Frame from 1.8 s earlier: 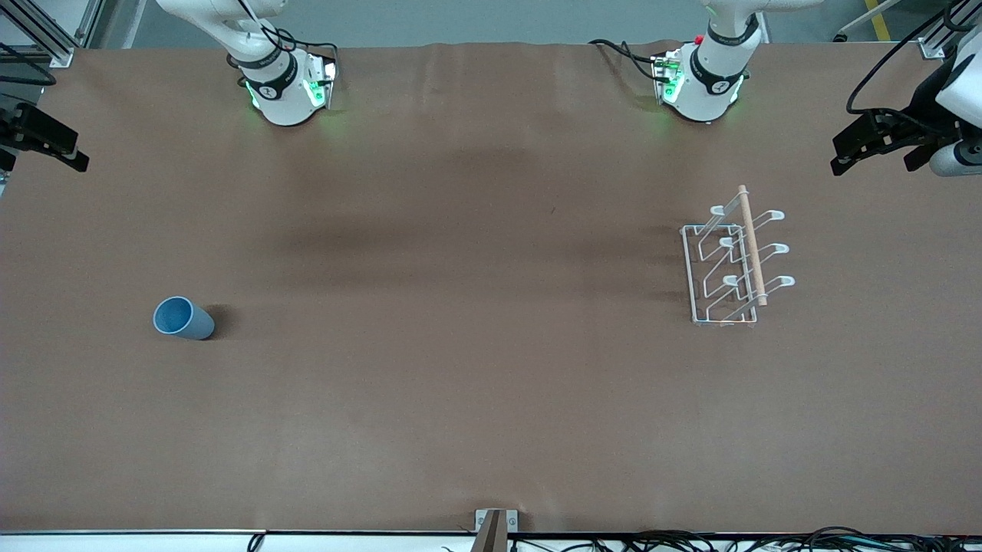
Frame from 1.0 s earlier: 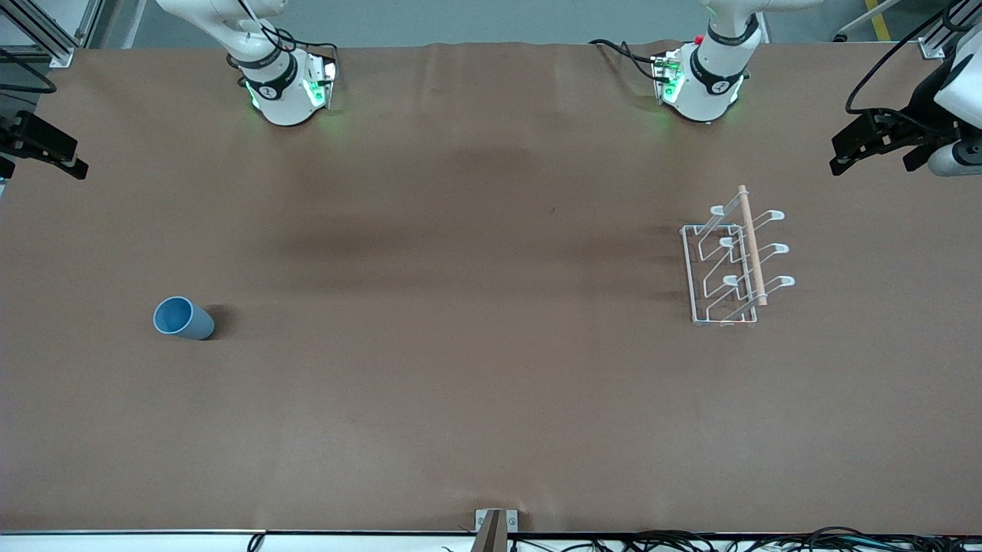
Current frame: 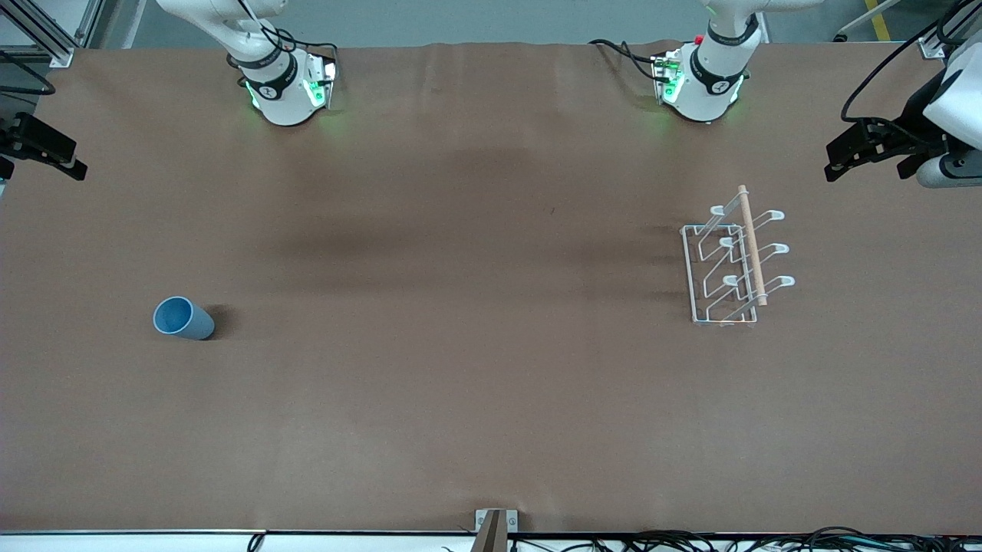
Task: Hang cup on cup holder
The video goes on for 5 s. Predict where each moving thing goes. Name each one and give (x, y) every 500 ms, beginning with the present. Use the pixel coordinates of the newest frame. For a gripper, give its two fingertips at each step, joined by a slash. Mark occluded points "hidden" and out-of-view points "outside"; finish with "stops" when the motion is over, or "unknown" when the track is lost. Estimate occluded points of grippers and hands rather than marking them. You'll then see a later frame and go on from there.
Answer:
blue cup: (184, 319) (184, 319) (184, 319) (184, 319) (184, 319) (190, 315) (223, 299) (273, 275) (329, 257) (366, 233) (384, 216)
robot's left gripper: (830, 176)/(898, 173) (830, 176)/(897, 173) (830, 176)/(897, 173) (829, 176)/(896, 173) (829, 177)/(896, 174) (829, 177)/(896, 174) (829, 177)/(896, 174) (796, 172)/(860, 174) (656, 186)/(717, 205) (529, 185)/(584, 218) (453, 177)/(502, 219)
robot's right gripper: (14, 173)/(82, 174) (19, 220)/(79, 222) (56, 264)/(106, 268) (87, 298)/(131, 303) (134, 309)/(169, 313) (157, 314)/(169, 314) (197, 298)/(199, 298) (256, 270)/(256, 270) (329, 256)/(328, 256) (366, 231)/(365, 230) (383, 215)/(382, 215)

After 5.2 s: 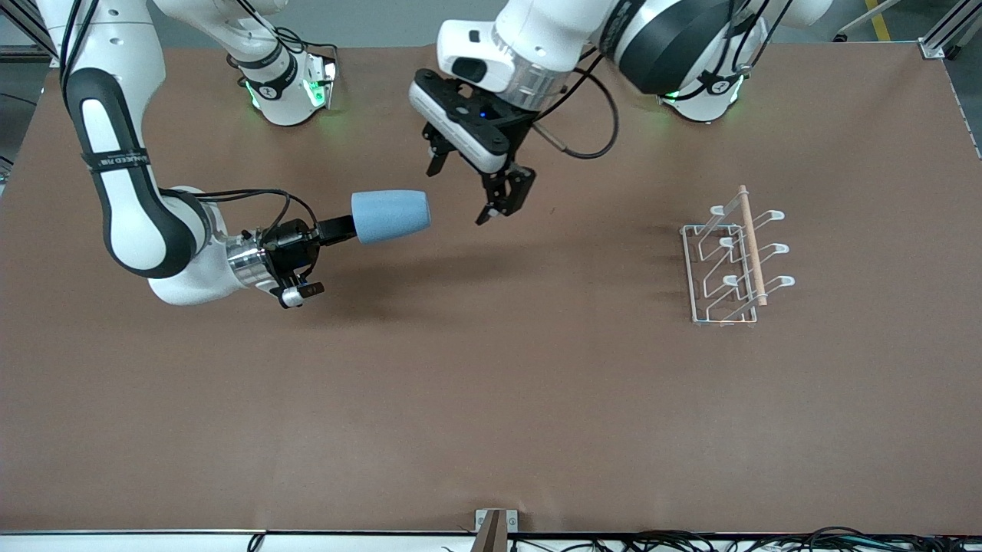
blue cup: (390, 215) (397, 212) (397, 212) (395, 214) (429, 227) (537, 249) (674, 259) (749, 258) (749, 262) (737, 272) (724, 282)
robot's left gripper: (433, 177)/(478, 221) (391, 172)/(427, 216) (383, 184)/(409, 229) (386, 200)/(405, 240) (414, 209)/(432, 245) (520, 236)/(544, 270) (678, 236)/(700, 273) (754, 241)/(772, 279) (749, 243)/(764, 280) (738, 251)/(754, 286) (727, 256)/(748, 292)
robot's right gripper: (386, 214)/(386, 214) (394, 210)/(394, 210) (395, 210)/(394, 210) (394, 214)/(394, 213) (393, 214)/(387, 213) (328, 236)/(323, 235) (240, 266)/(253, 265) (185, 281)/(225, 273) (129, 264)/(181, 259) (53, 217)/(116, 216) (34, 173)/(100, 173)

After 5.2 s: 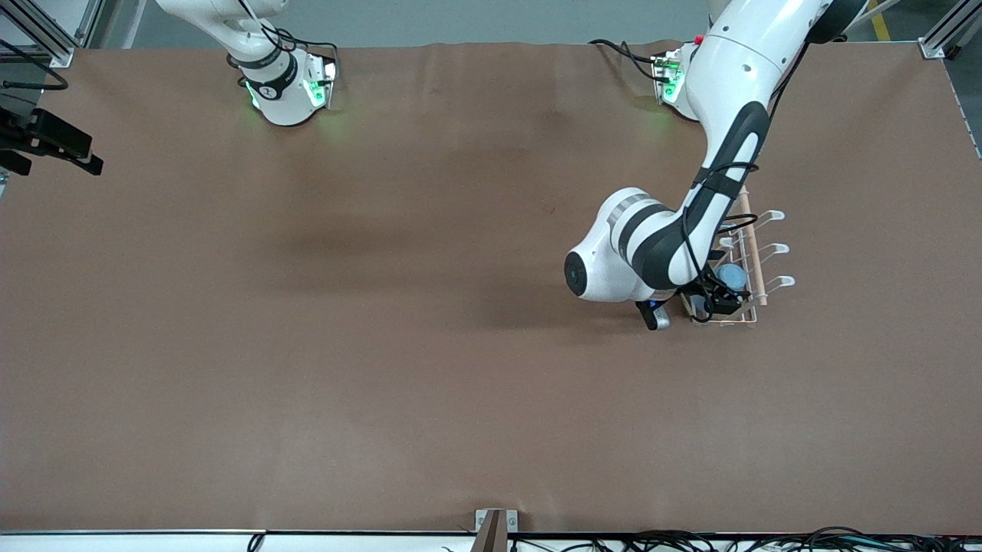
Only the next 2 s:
robot's left gripper: (725, 256)/(748, 293) (689, 255)/(734, 272) (702, 279)/(763, 277) (788, 247)/(857, 233) (830, 193)/(900, 185)
robot's right gripper: (32, 169)/(98, 169) (31, 176)/(97, 176) (37, 184)/(102, 185) (34, 190)/(100, 191) (32, 190)/(97, 192)

